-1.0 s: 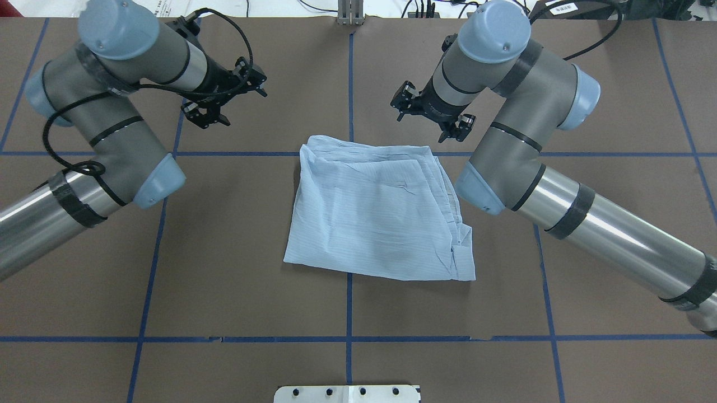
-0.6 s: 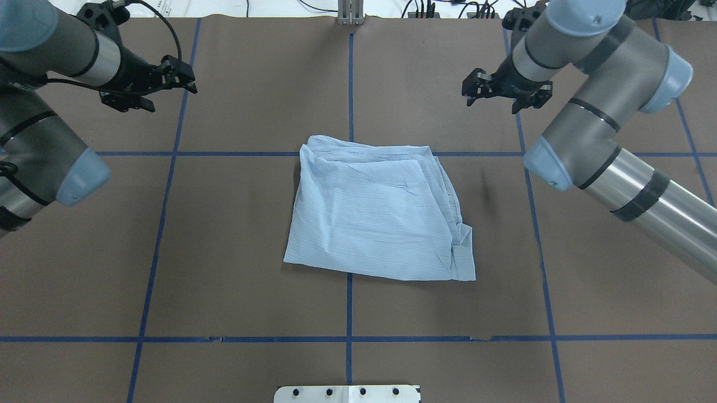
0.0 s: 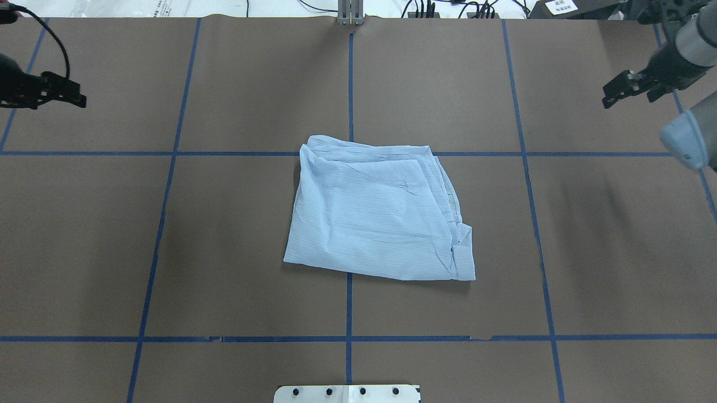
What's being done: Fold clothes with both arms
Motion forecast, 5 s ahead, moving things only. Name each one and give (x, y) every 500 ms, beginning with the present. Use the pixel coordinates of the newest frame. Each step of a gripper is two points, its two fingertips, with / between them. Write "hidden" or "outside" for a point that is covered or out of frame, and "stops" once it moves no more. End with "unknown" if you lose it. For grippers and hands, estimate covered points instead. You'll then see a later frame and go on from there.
robot's left gripper: (38, 104)/(83, 103) outside outside outside outside outside outside outside stops
robot's right gripper: (605, 105)/(647, 98) (711, 125)/outside outside outside outside outside outside outside outside outside outside

